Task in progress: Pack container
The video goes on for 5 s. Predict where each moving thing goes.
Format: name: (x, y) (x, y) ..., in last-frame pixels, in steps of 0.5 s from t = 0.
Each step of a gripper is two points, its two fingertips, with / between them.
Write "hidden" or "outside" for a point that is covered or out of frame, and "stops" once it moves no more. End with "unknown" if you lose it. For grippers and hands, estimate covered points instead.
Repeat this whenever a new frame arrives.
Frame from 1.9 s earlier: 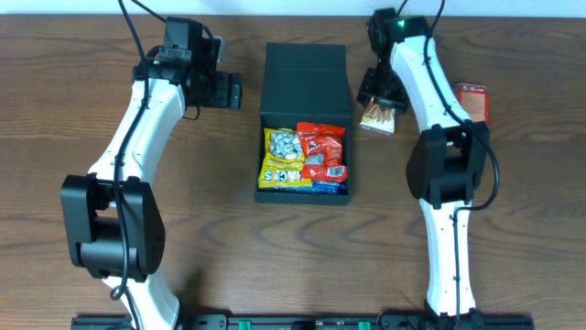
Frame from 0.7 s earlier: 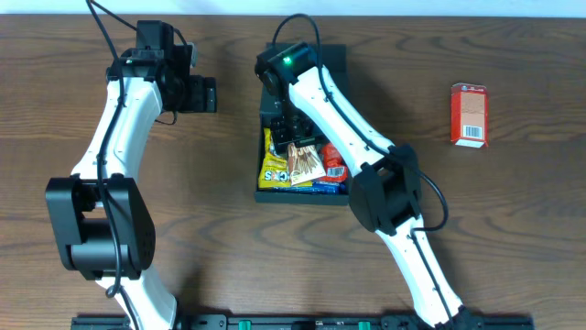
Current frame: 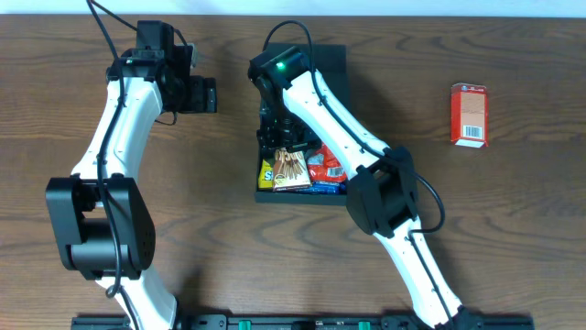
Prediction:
brown Pocky box: (289, 162) (284, 161) (279, 159) stops
red carton with barcode: (470, 115) (470, 115) (470, 115) (470, 115) (470, 115) (470, 115) (470, 115) (470, 115) (468, 116) (461, 119) (391, 127)
robot's right gripper: (272, 165)/(303, 159) (270, 162)/(295, 160) (264, 156)/(297, 160) (298, 111)/(298, 111) (281, 153)/(281, 153) (287, 141)/(287, 141) (443, 88)/(491, 92) (459, 103)/(502, 110) (443, 119)/(483, 126) (441, 127)/(468, 131) (370, 99)/(397, 98)

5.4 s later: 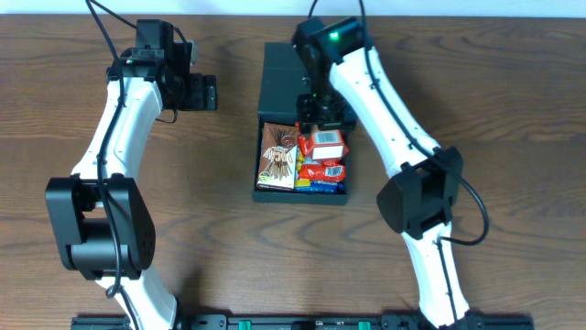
red carton with barcode: (323, 136) (318, 162) (317, 159) (317, 159) (314, 160) (315, 159) stops
dark green box with hinged lid: (302, 125) (302, 125) (302, 125) (302, 125) (302, 125) (302, 125) (302, 125) (302, 124) (302, 119) (302, 108) (303, 147)
robot's left gripper: (177, 98)/(215, 97) (177, 97)/(215, 97) (177, 97)/(215, 97) (180, 98)/(218, 98) (181, 102)/(219, 101) (207, 99)/(209, 98) (242, 98)/(242, 98) (257, 94)/(257, 94) (269, 83)/(269, 83) (272, 47)/(272, 47) (288, 45)/(289, 45)
robot's right gripper: (307, 138)/(333, 136) (298, 156)/(340, 157) (315, 120)/(315, 120) (310, 172)/(310, 172) (306, 183)/(306, 183) (327, 116)/(327, 116) (361, 114)/(361, 114) (342, 113)/(342, 113) (330, 99)/(330, 99) (328, 65)/(328, 65) (328, 73)/(328, 73)

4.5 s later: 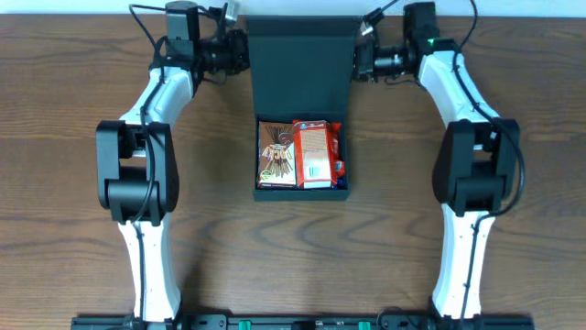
dark green box with hinged lid: (302, 108) (303, 147) (302, 161) (302, 162) (302, 160) (303, 154) (302, 150) (301, 148) stops
robot's left gripper: (272, 47)/(272, 47) (288, 45)/(289, 45) (297, 116)/(297, 116) (299, 165)/(299, 166) (297, 169)/(298, 170) (297, 169)/(298, 170) (294, 154)/(295, 155) (228, 108)/(229, 108) (245, 126)/(246, 126) (254, 125)/(255, 125) (227, 74)/(228, 74)
robot's right gripper: (328, 65)/(328, 65) (328, 73)/(328, 73) (367, 123)/(367, 123) (384, 152)/(384, 152) (321, 205)/(321, 205) (322, 193)/(322, 193) (340, 163)/(340, 163) (378, 152)/(378, 152) (351, 157)/(351, 157) (343, 169)/(343, 169) (399, 76)/(399, 76)

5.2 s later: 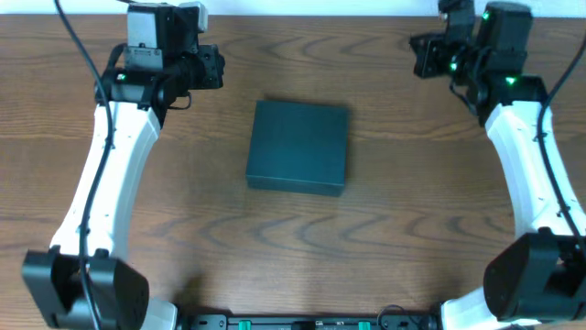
robot's left gripper: (218, 60)/(222, 59) (182, 49)/(231, 51) (182, 53)/(230, 55) (76, 168)/(143, 159) (91, 226)/(143, 205) (116, 227)/(158, 206) stops
robot's right gripper: (410, 36)/(411, 36) (394, 19)/(435, 17) (394, 22)/(434, 22) (394, 22)/(434, 23) (394, 22)/(434, 23) (394, 22)/(434, 23) (394, 22)/(434, 23) (394, 22)/(434, 23) (390, 45)/(429, 49) (458, 192)/(529, 148) (440, 194)/(505, 185)

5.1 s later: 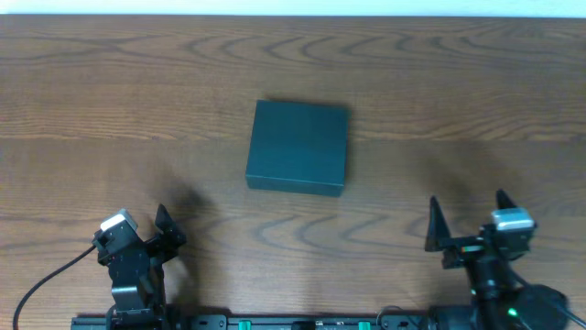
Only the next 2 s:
robot's right gripper: (431, 195)/(492, 187) (417, 205)/(467, 204) stops

